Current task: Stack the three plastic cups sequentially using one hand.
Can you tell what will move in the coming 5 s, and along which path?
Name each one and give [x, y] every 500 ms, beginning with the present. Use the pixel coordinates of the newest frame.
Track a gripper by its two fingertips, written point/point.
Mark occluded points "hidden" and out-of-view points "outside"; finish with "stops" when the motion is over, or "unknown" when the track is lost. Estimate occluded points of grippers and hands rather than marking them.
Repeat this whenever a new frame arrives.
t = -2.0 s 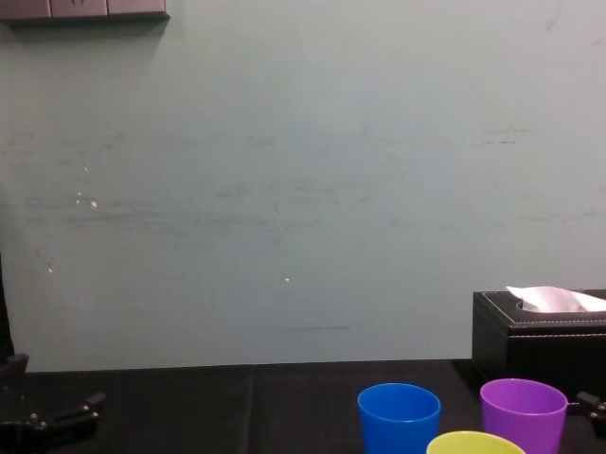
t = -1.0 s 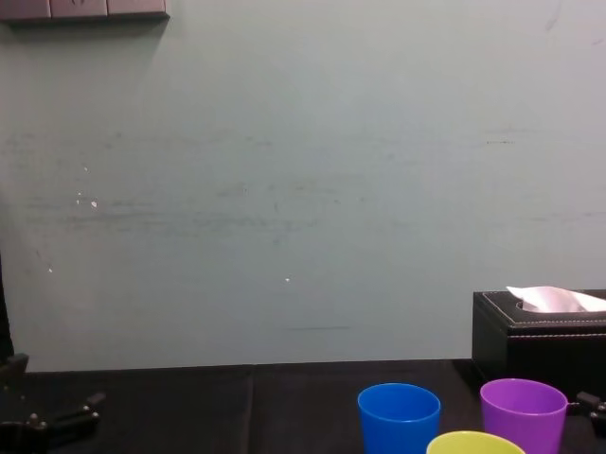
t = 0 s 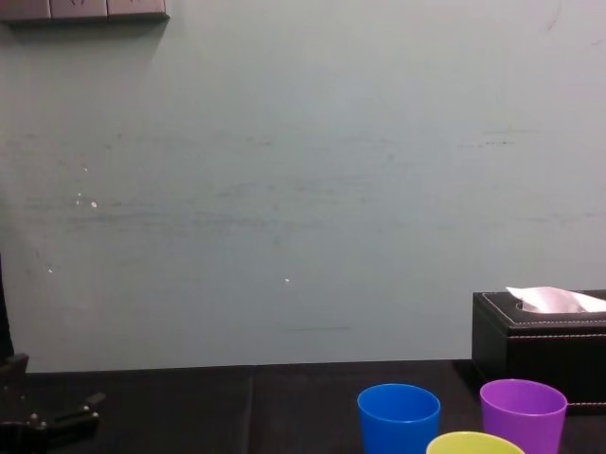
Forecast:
yellow plastic cup: [473, 452] [473, 452] [473, 452] [473, 452] [473, 452] [473, 452] [474, 452] [475, 452] [470, 412] [455, 385] [432, 373]
right gripper: outside outside outside outside outside outside outside outside [430, 392]/[486, 367] [417, 383]/[473, 360] [396, 369]/[450, 347]

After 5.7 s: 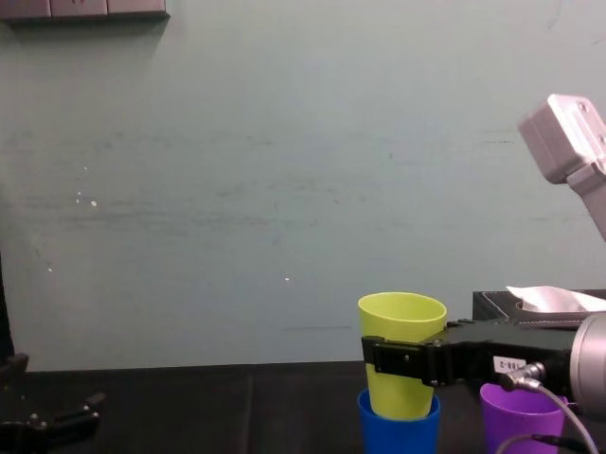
yellow plastic cup: [401, 357] [401, 369] [400, 397] [400, 431] stops
right gripper: [366, 349]/[419, 330] [365, 362]/[419, 342] [362, 362]/[425, 340] [367, 357]/[440, 334] [434, 364]/[507, 340] [495, 376]/[568, 350] outside [591, 447]/[604, 420] [558, 443]/[595, 416] [517, 436]/[567, 410] [475, 429]/[540, 404]

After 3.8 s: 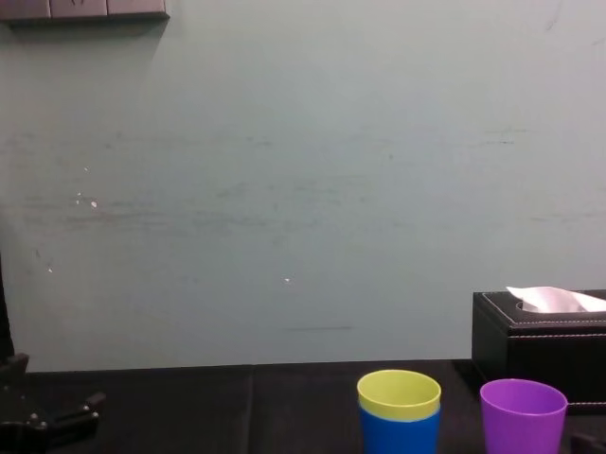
purple plastic cup: [522, 441] [522, 441] [522, 441] [524, 439] [528, 415] [507, 352] [459, 308] [425, 314] [405, 340] [403, 351] [401, 361]
right gripper: [575, 445]/[604, 418] [533, 439]/[578, 412] [492, 432]/[551, 406] [480, 428]/[539, 406] [486, 404]/[542, 384] [464, 339]/[520, 322] [415, 293]/[471, 278] [382, 301]/[438, 285] [364, 327]/[419, 310] [361, 340]/[417, 322] [358, 350]/[415, 330]

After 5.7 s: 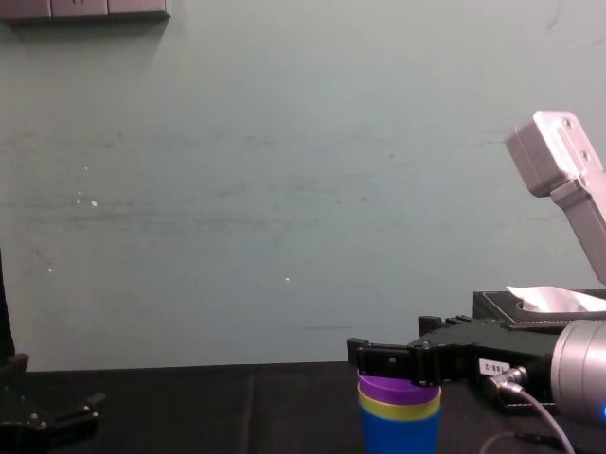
right gripper: [351, 351]/[423, 327] [393, 342]/[465, 323] [480, 341]/[555, 327] [494, 380]/[572, 357] [505, 410]/[586, 380] stops

